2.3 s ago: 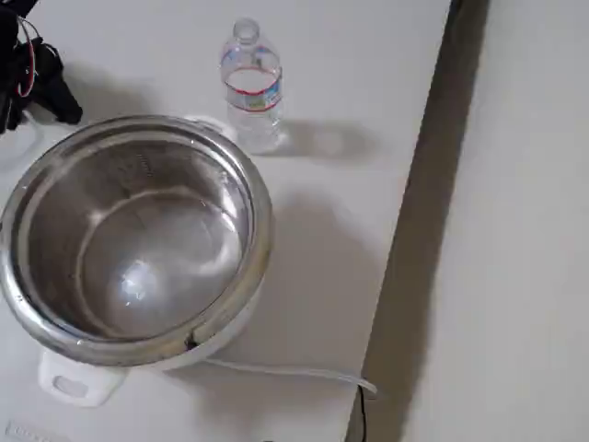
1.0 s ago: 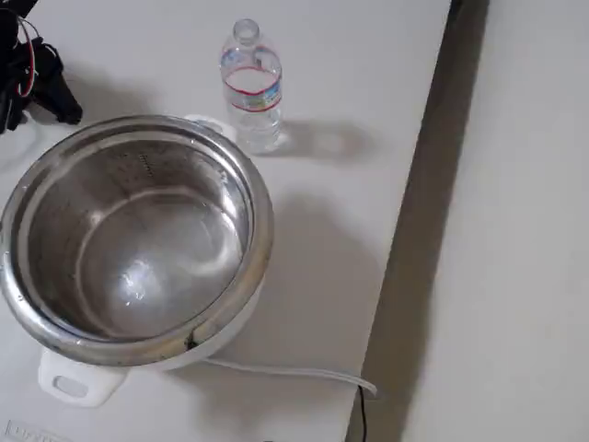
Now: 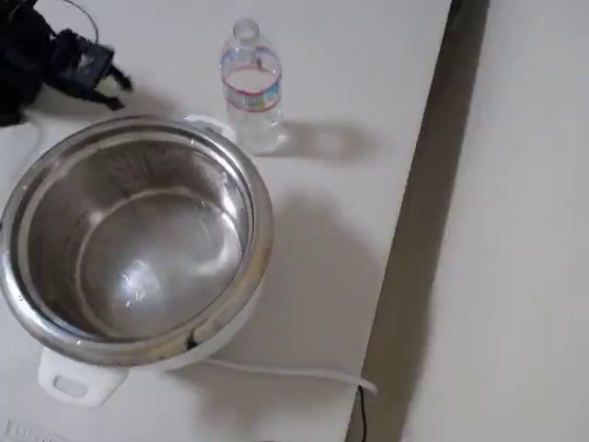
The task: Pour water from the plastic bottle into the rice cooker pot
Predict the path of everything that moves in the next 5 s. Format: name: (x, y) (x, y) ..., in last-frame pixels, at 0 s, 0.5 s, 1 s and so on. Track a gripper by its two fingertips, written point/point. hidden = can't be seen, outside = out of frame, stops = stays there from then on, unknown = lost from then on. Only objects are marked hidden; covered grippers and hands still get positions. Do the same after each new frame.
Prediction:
clear plastic water bottle: (252, 90) (252, 90) (255, 88) (263, 81) (271, 74) (254, 74) (197, 84) (173, 87) (170, 86) (166, 86) (160, 86)
black robot gripper: (121, 107)/(130, 88) (183, 106)/(186, 65) (228, 106)/(227, 52) (249, 105)/(246, 54) (269, 104)/(265, 56) (262, 100)/(263, 57) (213, 89)/(229, 58) (192, 83)/(210, 57) (189, 80)/(202, 54) (186, 77)/(194, 52) (182, 74)/(188, 48)

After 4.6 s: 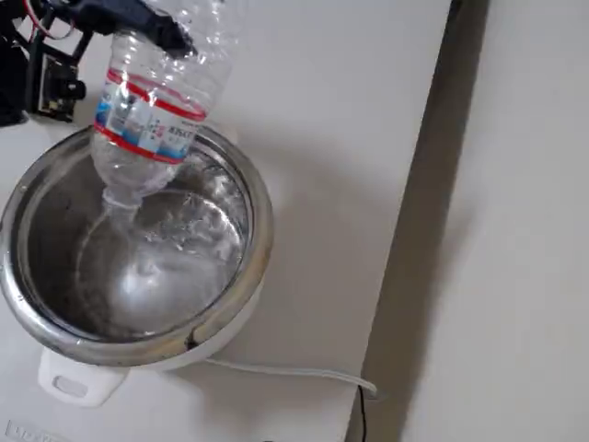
clear plastic water bottle: (166, 86) (158, 86) (152, 86) (153, 84) (149, 88) (146, 91) (147, 89) (148, 87) hidden hidden (251, 88)
black robot gripper: (186, 76)/(192, 52) (181, 73)/(187, 47) (177, 70)/(183, 43) (177, 70)/(182, 43) (171, 74)/(173, 48) (167, 78)/(167, 52) (168, 76)/(173, 51) (171, 74)/(181, 48) outside outside (256, 114)/(254, 75)

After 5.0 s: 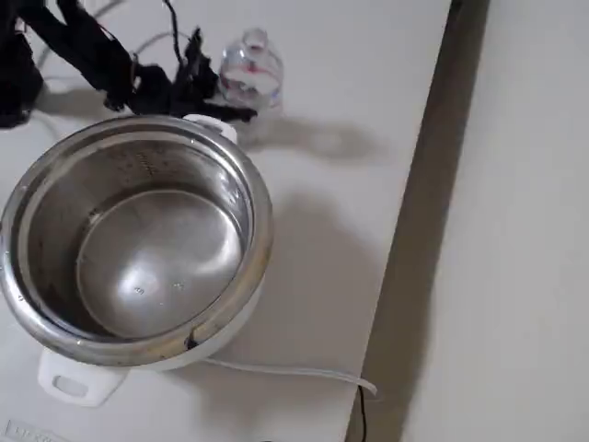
clear plastic water bottle: (251, 88) (263, 108) (296, 165) (319, 205) stops
black robot gripper: (256, 114)/(254, 75) (273, 150)/(277, 102) (269, 148)/(273, 96) (244, 130)/(249, 72) (195, 103)/(206, 34) (153, 99)/(165, 40) (116, 110)/(125, 77) (79, 122)/(85, 113) stops

